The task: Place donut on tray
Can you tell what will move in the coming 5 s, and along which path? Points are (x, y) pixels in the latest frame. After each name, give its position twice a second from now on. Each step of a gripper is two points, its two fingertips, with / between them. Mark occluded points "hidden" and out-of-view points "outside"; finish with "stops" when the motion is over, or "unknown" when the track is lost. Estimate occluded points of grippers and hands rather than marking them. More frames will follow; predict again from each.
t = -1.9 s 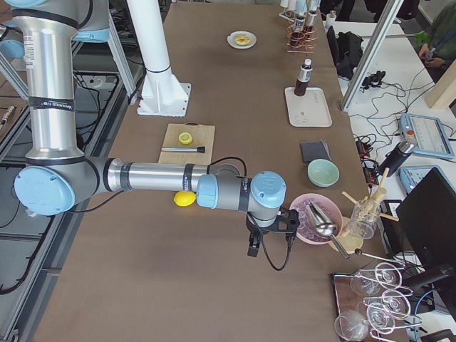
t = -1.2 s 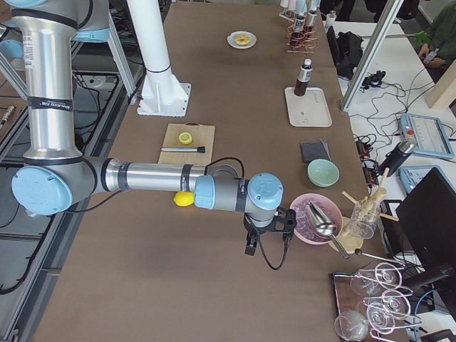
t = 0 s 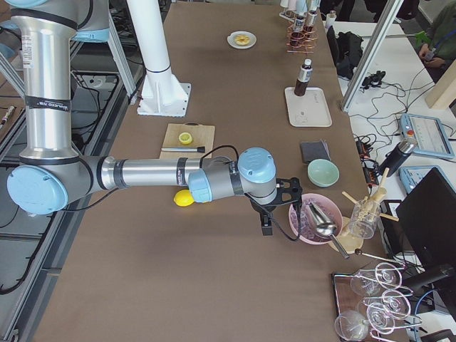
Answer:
robot's left gripper: outside outside outside outside/(263, 3) (258, 15)/(255, 19) (247, 23)/(244, 25) (245, 26)/(243, 28) stops
robot's right gripper: (267, 204)/(269, 230) (265, 198)/(267, 224) (267, 184)/(271, 208) (267, 175)/(271, 197) (262, 168)/(266, 188) (257, 167)/(261, 187) stops

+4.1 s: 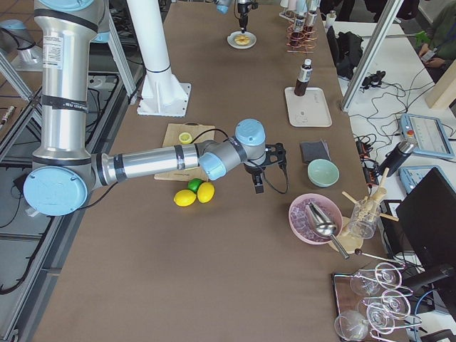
white plate with donut: (242, 40) (246, 40) (250, 40) (254, 40) (261, 44) (255, 63) (249, 81) (247, 90) (244, 99) (243, 103) (243, 103)
robot's left gripper: (245, 29)/(243, 30) (244, 30)/(244, 30) (246, 30)/(246, 30) (256, 31)/(256, 31) (263, 34)/(263, 34) (258, 52)/(258, 52) (245, 72)/(245, 72) (236, 87)/(236, 87) stops
robot's right gripper: (256, 169)/(259, 190) (256, 169)/(259, 190) (256, 167)/(260, 188) (264, 146)/(266, 166) (264, 122)/(263, 141) (256, 104)/(255, 122) (252, 97)/(250, 115) (247, 97)/(244, 115) (239, 102)/(235, 117) (238, 109)/(234, 121) (236, 113)/(235, 116)

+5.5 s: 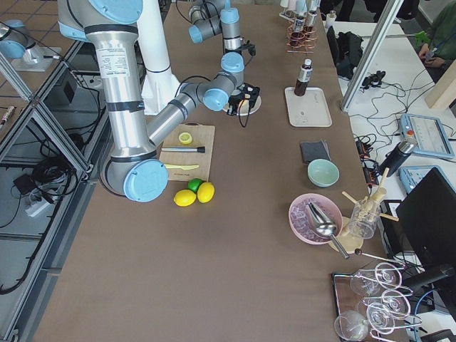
white plate with donut: (242, 103) (243, 103) (244, 103) (244, 101) (255, 103) (278, 104) (302, 105) (310, 106) stops
robot's left gripper: (237, 86)/(237, 86) (237, 86)/(237, 86) (236, 83)/(236, 84) (237, 72)/(237, 77) (247, 55)/(246, 60) (255, 41)/(252, 46) (256, 39)/(253, 44) (257, 39)/(254, 44) (258, 38)/(255, 44) (261, 32)/(258, 37) (266, 9)/(262, 15)
robot's right gripper: (235, 113)/(235, 114) (235, 113)/(235, 114) (235, 113)/(235, 113) (235, 112)/(235, 112) (244, 114)/(244, 114) (271, 114)/(271, 114) (295, 114)/(295, 114) (306, 115)/(306, 115) (309, 108)/(307, 114) (296, 121)/(293, 136) (275, 160)/(275, 178)

